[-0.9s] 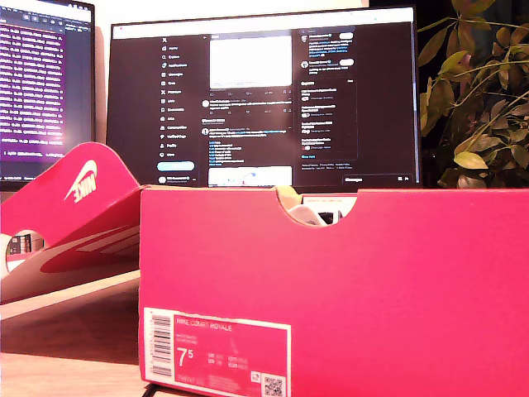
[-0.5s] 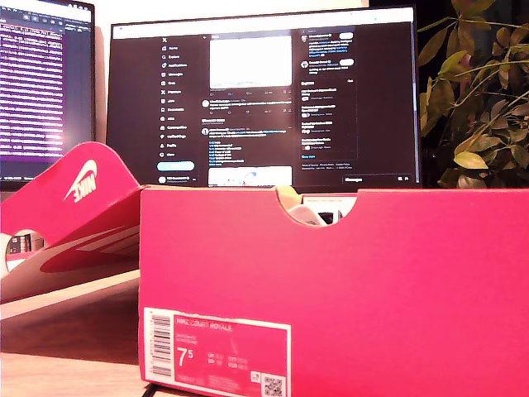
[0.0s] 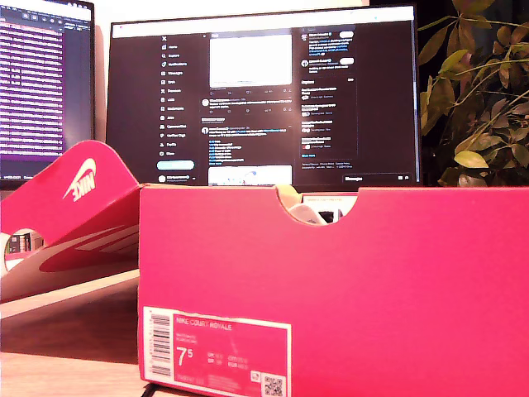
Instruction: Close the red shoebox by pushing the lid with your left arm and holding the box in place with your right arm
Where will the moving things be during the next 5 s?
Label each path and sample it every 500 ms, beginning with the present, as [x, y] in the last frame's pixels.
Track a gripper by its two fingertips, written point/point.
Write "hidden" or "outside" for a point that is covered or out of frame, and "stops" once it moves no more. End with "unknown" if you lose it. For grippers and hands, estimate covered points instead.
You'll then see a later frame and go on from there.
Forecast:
red Nike shoebox: [332, 291] [332, 291] [332, 291] [332, 291] [332, 291] [332, 291] [332, 291] [332, 291] [331, 288] [338, 274] [328, 289]
red shoebox lid: [68, 225] [68, 225] [68, 225] [68, 225] [68, 225] [68, 225] [68, 225] [68, 225] [68, 190] [83, 144] [134, 119]
left gripper: outside outside outside outside [13, 122]/[7, 114] [19, 164]/[12, 158] [26, 229]/[16, 223] [18, 241]/[8, 239] [20, 216]/[8, 212] [22, 158]/[9, 154] [51, 86]/[38, 83]

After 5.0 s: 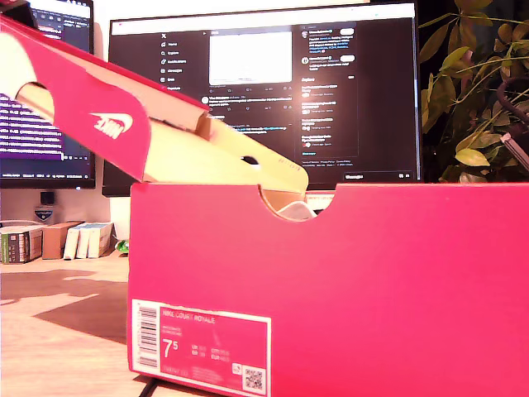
red shoebox lid: [132, 120] [187, 104] [248, 92] [317, 190] [331, 223] stops
left gripper: [48, 88]/[35, 84] [135, 42]/[123, 40] [239, 23]/[226, 23] [273, 26]/[265, 28] [261, 39]/[255, 42] [184, 37]/[178, 39] [97, 48]/[91, 51] [32, 61]/[26, 64] outside outside outside
right gripper: [492, 277]/[503, 283] [492, 277]/[503, 283] [492, 270]/[503, 276] [465, 216]/[477, 222] [442, 203]/[455, 207] [467, 165]/[477, 171] outside outside outside outside outside

